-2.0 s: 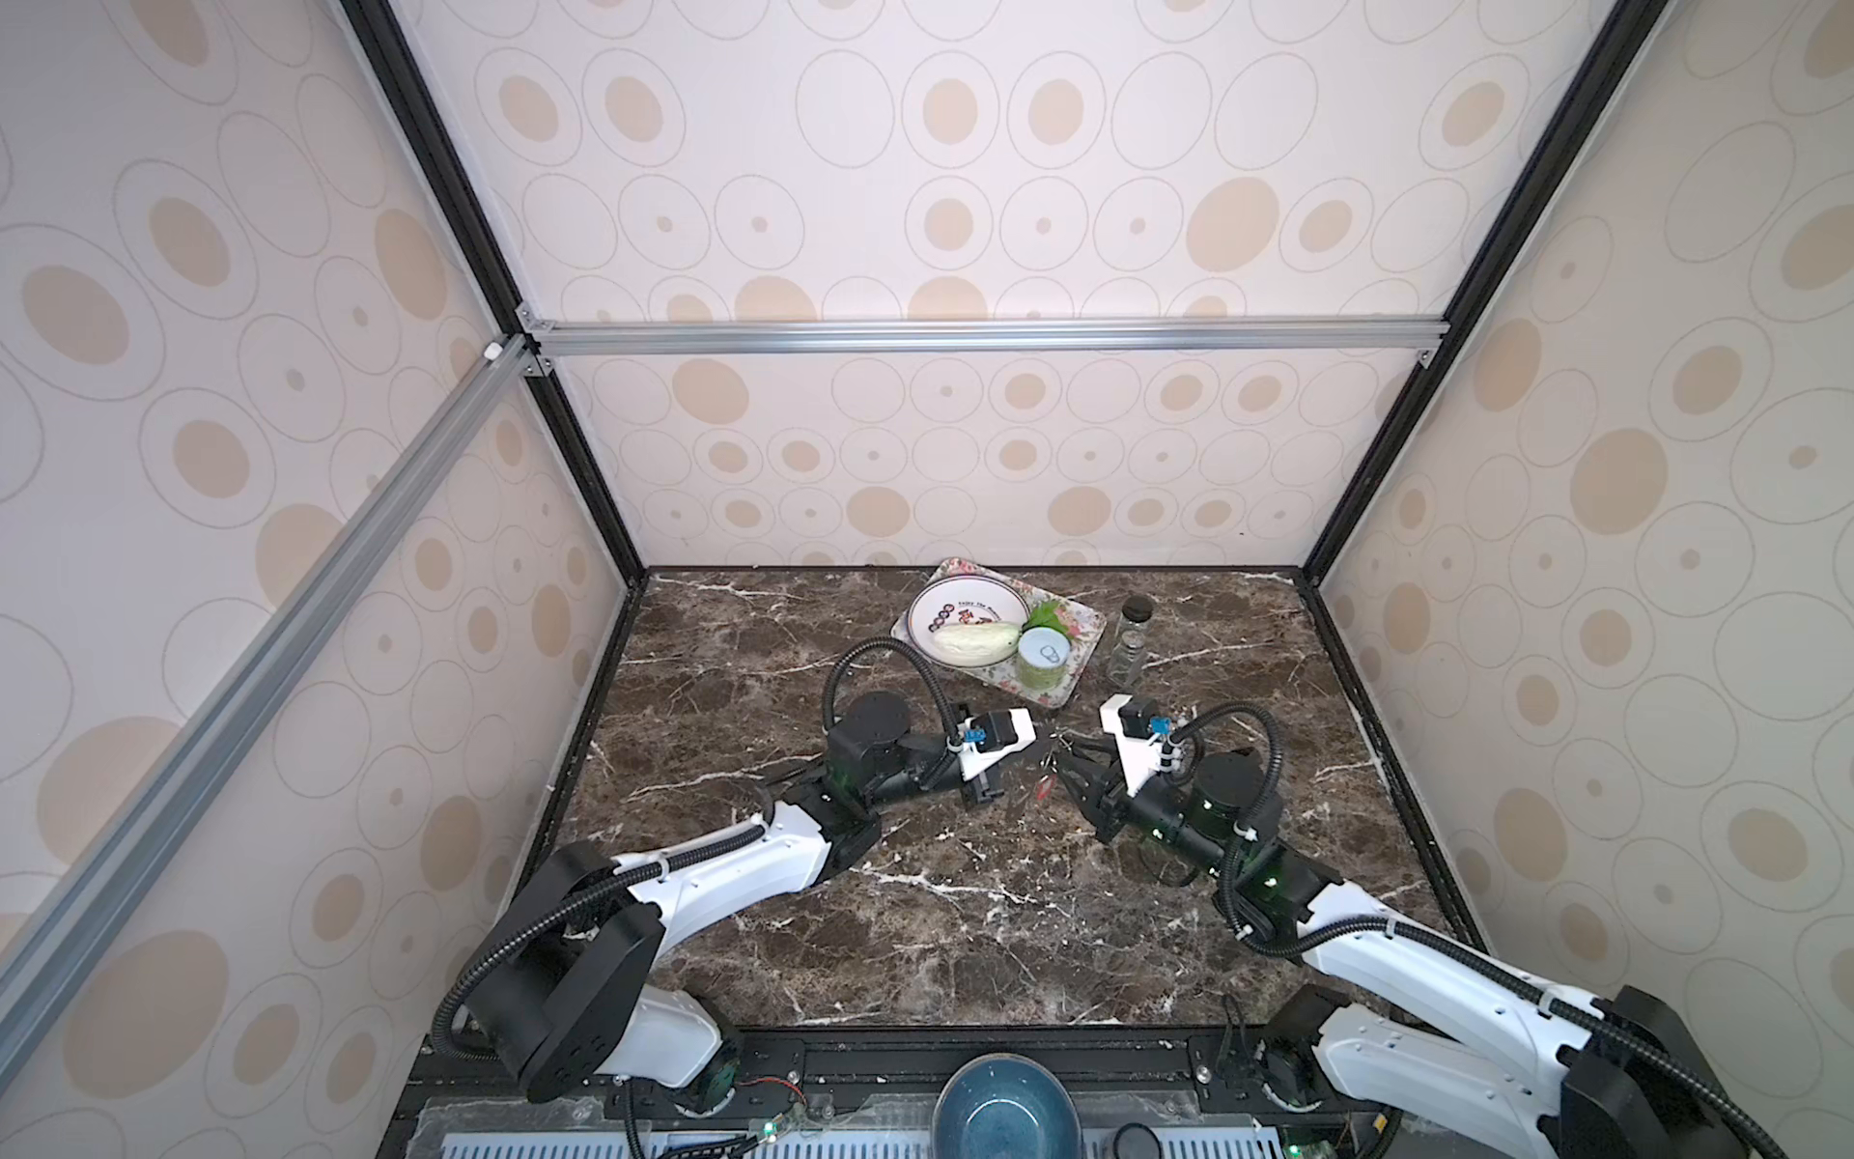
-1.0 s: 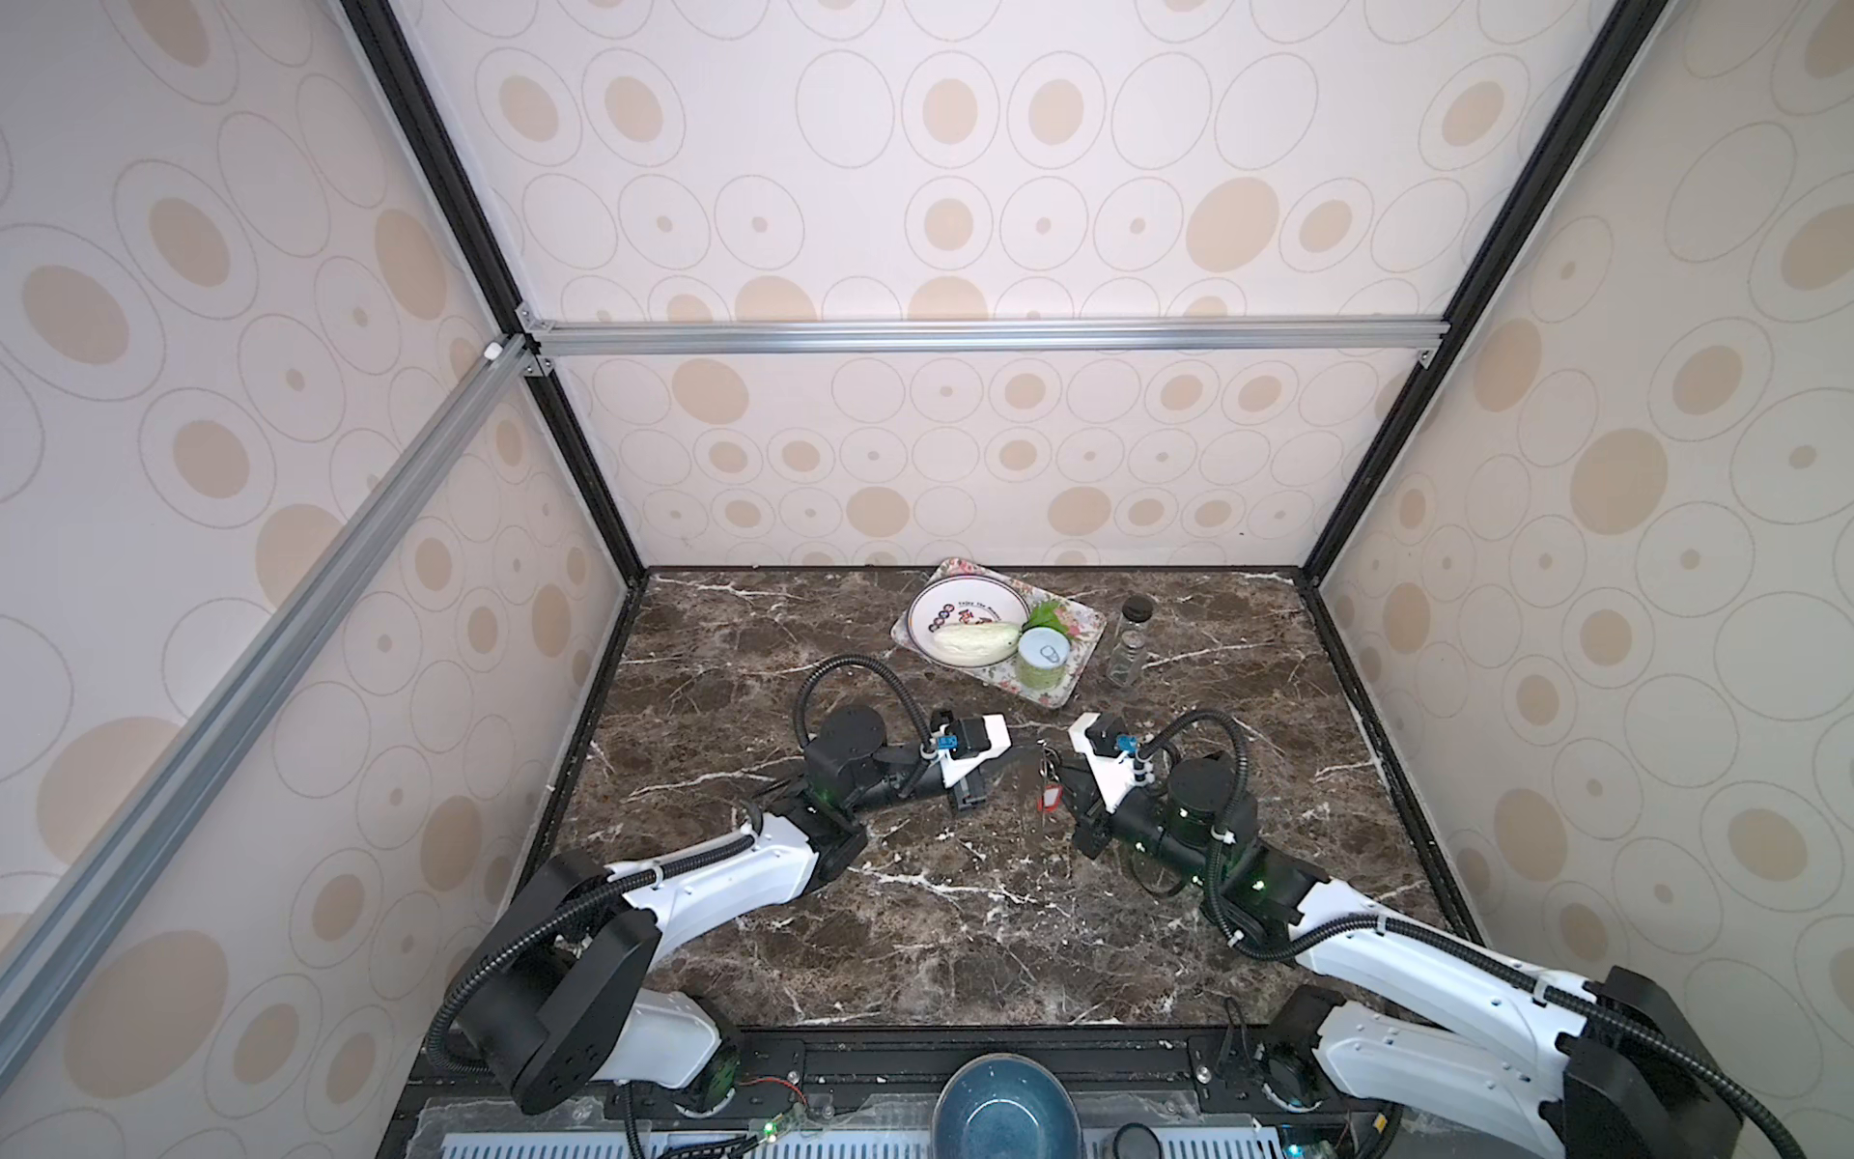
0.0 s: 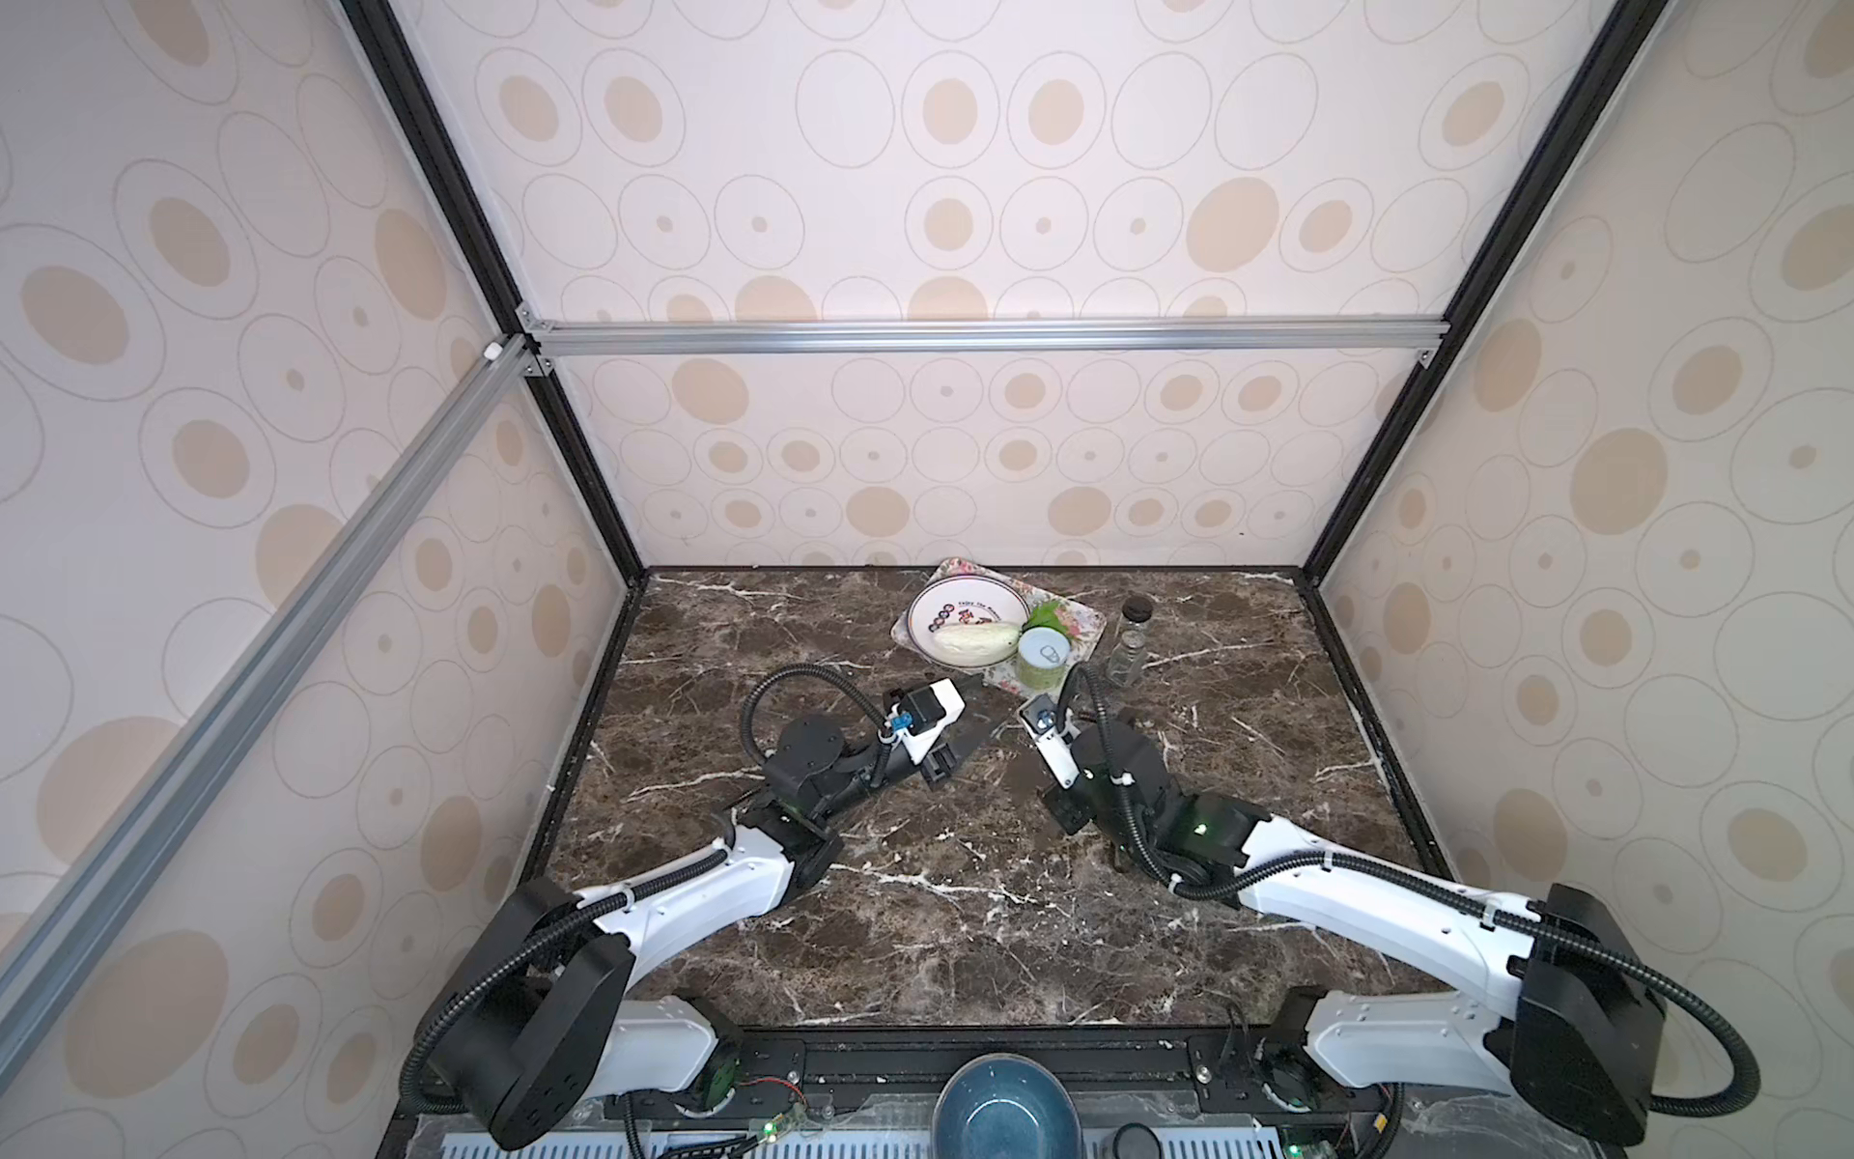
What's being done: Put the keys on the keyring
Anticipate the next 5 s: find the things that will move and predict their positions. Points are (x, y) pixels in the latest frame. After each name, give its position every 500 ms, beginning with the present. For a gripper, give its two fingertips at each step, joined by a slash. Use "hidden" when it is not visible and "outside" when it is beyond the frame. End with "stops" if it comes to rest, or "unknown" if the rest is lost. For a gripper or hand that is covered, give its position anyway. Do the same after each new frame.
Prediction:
perforated metal oval keyring: (1054, 791) (1063, 814) (1057, 829) (1050, 836) (1072, 837) (1082, 837) (1065, 854) (1046, 862) (1029, 866) (1046, 852) (1067, 839)
robot's left gripper: (983, 679)/(1003, 711) (939, 660)/(967, 691) (917, 648)/(952, 679) (915, 648)/(950, 679) (913, 646)/(948, 677) (880, 631)/(941, 670) (817, 615)/(883, 618) (797, 626)/(863, 616) (780, 628)/(846, 614) stops
robot's right gripper: (1048, 747)/(1049, 747) (1057, 766)/(1057, 765) (1106, 753)/(1106, 752) (1144, 739)/(1144, 738) (1167, 732)/(1167, 732) (1184, 734)/(1183, 733) (1147, 747)/(1147, 747) (1046, 776)/(1046, 776) (999, 799)/(999, 799) (995, 788)/(995, 788) (1076, 761)/(1076, 760)

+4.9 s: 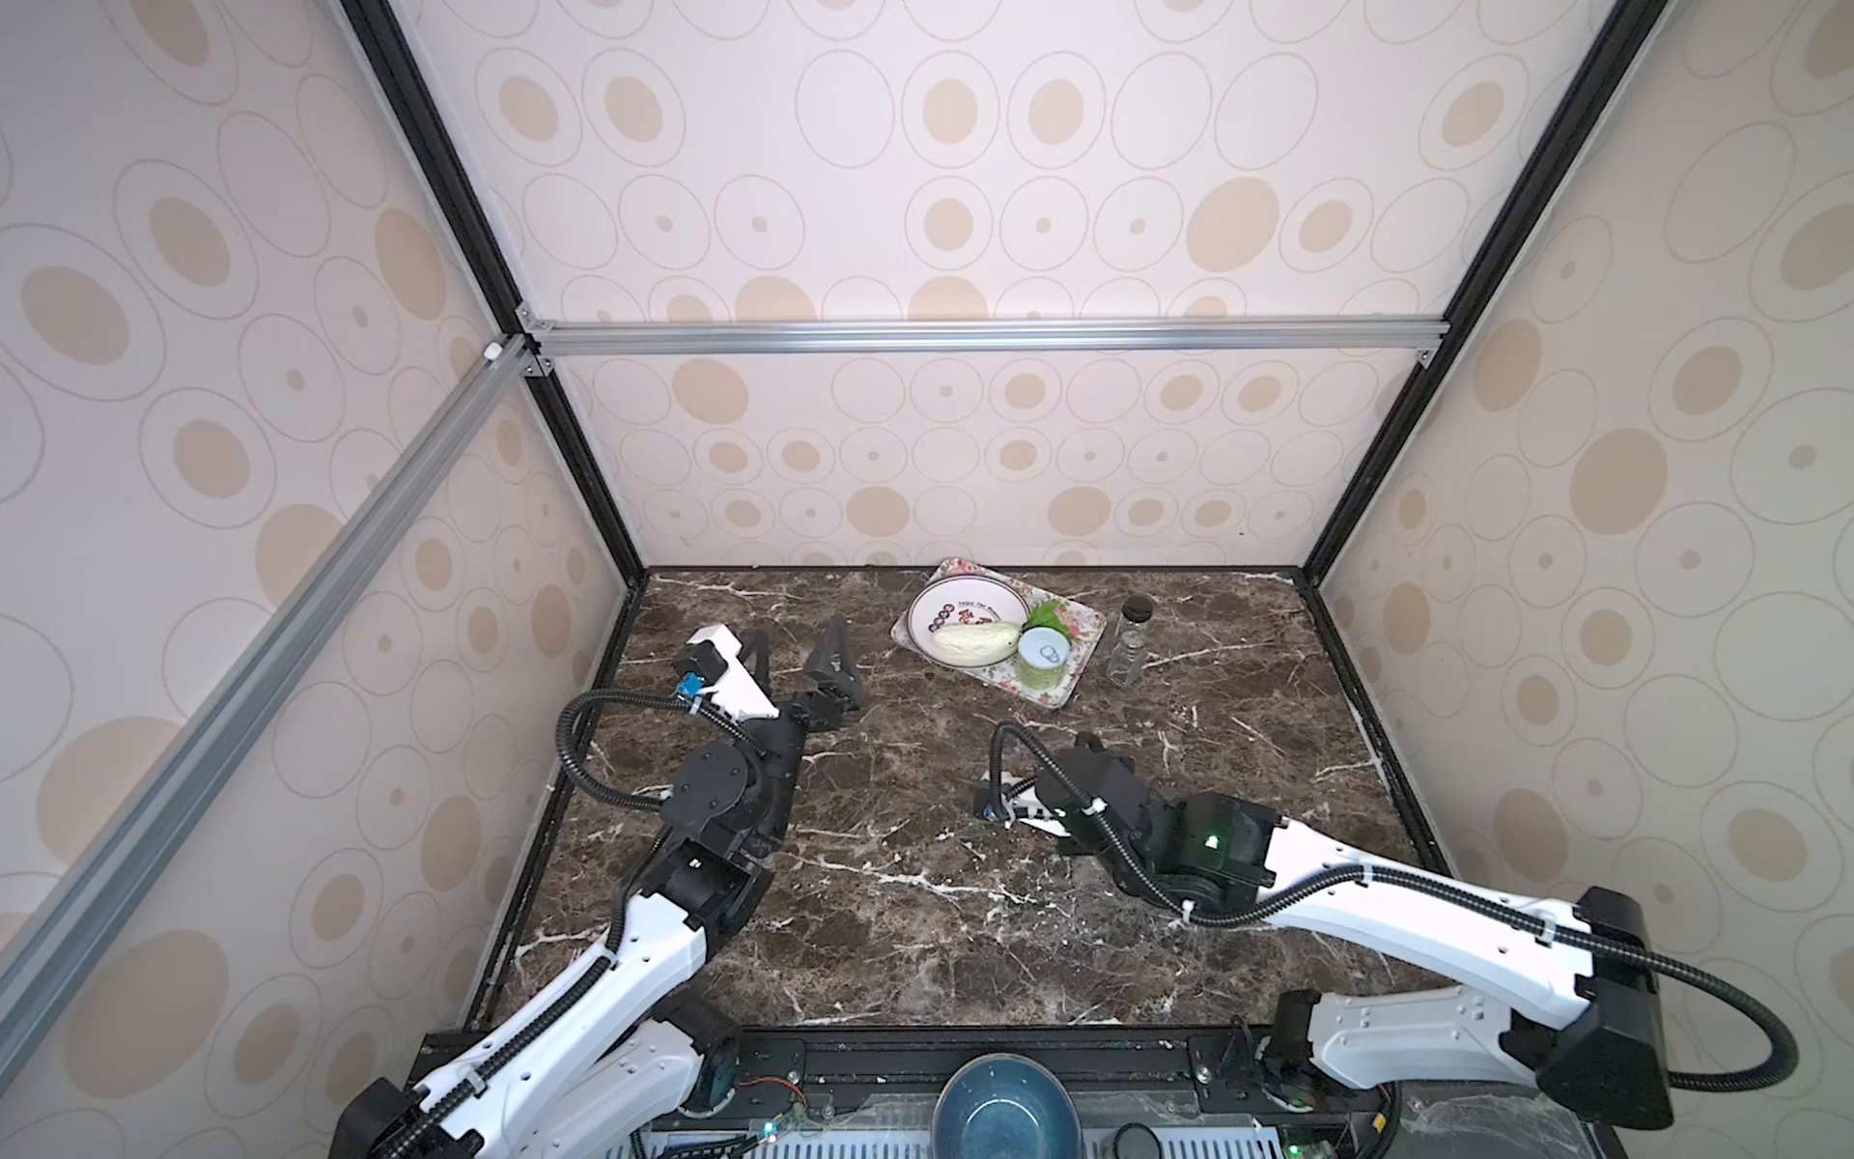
perforated metal oval keyring: (1066, 837) (1072, 843) (1003, 842) (981, 860) stops
key with red tag: hidden (1017, 840) (978, 834) (957, 829) stops
robot's left gripper: (772, 632)/(838, 617) (768, 638)/(835, 618) (760, 639)/(827, 617) (749, 639)/(817, 614) (746, 641)/(815, 615) (747, 641)/(823, 618) (728, 695)/(806, 686) (684, 726)/(756, 706) (665, 729)/(739, 706) (674, 721)/(748, 703) (683, 728)/(756, 714)
robot's right gripper: (1062, 762)/(1062, 762) (1073, 771)/(1073, 770) (1032, 777)/(1032, 776) (1009, 774)/(1009, 774) (994, 777)/(996, 766) (1039, 747)/(1048, 732) (1204, 724)/(1234, 718) (1181, 739)/(1211, 734) (1200, 727)/(1233, 727) (1170, 723)/(1237, 719) (1186, 722)/(1256, 726)

